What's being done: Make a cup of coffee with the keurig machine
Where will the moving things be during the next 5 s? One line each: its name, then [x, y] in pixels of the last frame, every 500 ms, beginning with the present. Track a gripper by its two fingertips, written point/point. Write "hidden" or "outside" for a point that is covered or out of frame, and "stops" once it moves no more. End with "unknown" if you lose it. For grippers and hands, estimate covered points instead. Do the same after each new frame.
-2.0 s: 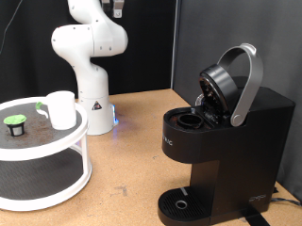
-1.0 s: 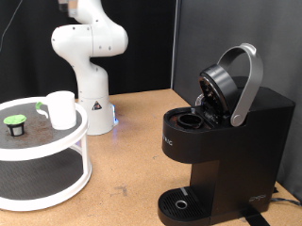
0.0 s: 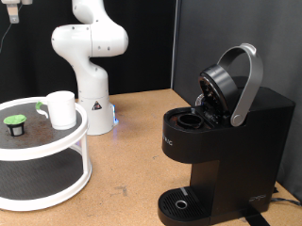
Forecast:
robot gripper: [14, 23]/[15, 18] [25, 39]/[10, 30] [32, 43]/[5, 36] [31, 48]/[1, 40] [28, 69]/[0, 60] [24, 89]/[0, 81] [20, 96]/[0, 89] [19, 104]/[0, 98] [24, 115]/[0, 108] [27, 123]/[0, 116] [26, 126]/[0, 121]

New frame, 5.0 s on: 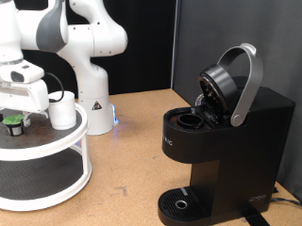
coffee pod with green lid: [15, 125] [12, 124] [7, 108] [9, 102] [23, 92] [41, 83] [59, 73] [73, 63] [93, 56] [112, 50] [131, 44]
robot gripper: [26, 126]/[0, 121] [23, 125]/[1, 120] [17, 109]/[0, 104] [18, 102]/[0, 98] [29, 90]/[14, 90] [43, 80]/[34, 80] [58, 70]/[54, 71] [74, 62]/[68, 63] [96, 58]/[87, 56] [116, 50]/[105, 49] [135, 43]/[124, 43]

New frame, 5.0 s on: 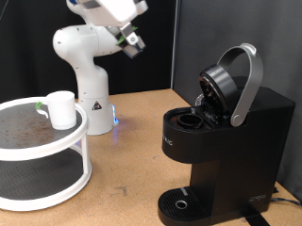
coffee pod with green lid: [131, 44] [140, 48] [159, 53] [166, 56] [172, 70] [180, 89] [182, 102] [184, 107] [187, 113] [188, 115] [189, 121]
robot gripper: [135, 43]/[124, 43] [144, 48]/[132, 47] [165, 54]/[153, 51] [172, 58]/[160, 54] [178, 73]/[165, 67] [186, 91]/[174, 86] [188, 107]/[176, 99] [190, 112]/[178, 104] [193, 118]/[181, 109] [195, 123]/[182, 113] [201, 126]/[183, 112]

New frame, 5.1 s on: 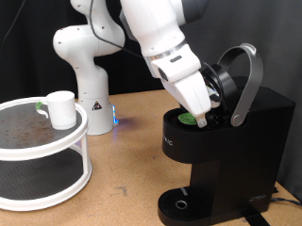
black Keurig lid with silver handle: [230, 85] [230, 85] [230, 85] [230, 85] [230, 85] [230, 85] [230, 85] [230, 85] [230, 85] [222, 87] [215, 88]
robot gripper: [203, 127]/[183, 111] [200, 113]/[180, 99] [196, 91]/[177, 81] [191, 54]/[173, 49] [197, 25]/[179, 24] [221, 18]/[200, 16] [245, 24]/[226, 21] [269, 29]/[252, 26] [262, 46]/[255, 45] [241, 47]/[235, 46] [221, 48]/[214, 47]

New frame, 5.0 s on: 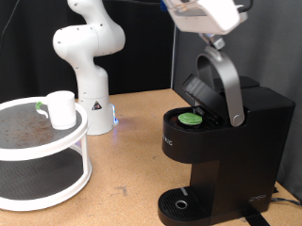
black Keurig lid with silver handle: [215, 88] [205, 101] [202, 111] stops
robot gripper: [221, 48]/[214, 47] [190, 71]/[184, 70] [174, 101]/[169, 98] [177, 96]/[172, 93] [184, 82]/[180, 80] [176, 82]/[172, 79] [154, 85]/[152, 82] [138, 75]/[137, 72] [119, 68]/[118, 64] [102, 64]/[102, 61] [76, 61]/[76, 58]

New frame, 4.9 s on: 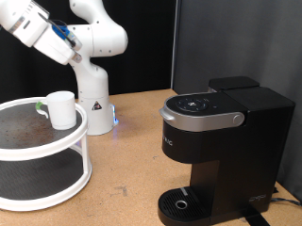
white mug with green-taped handle: [60, 110] [60, 110] [60, 110] [60, 110] [60, 110] [60, 110] [60, 110] [60, 110] [59, 109] [59, 108] [61, 87]
robot gripper: [79, 62]/[80, 58] [61, 60]/[63, 56] [45, 58]/[48, 53] [38, 56]/[41, 51] [39, 73]/[42, 67] [41, 88]/[45, 78] [43, 103]/[47, 89] [44, 113]/[48, 98] [44, 108]/[47, 98] [43, 103]/[46, 98] [45, 82]/[47, 76]

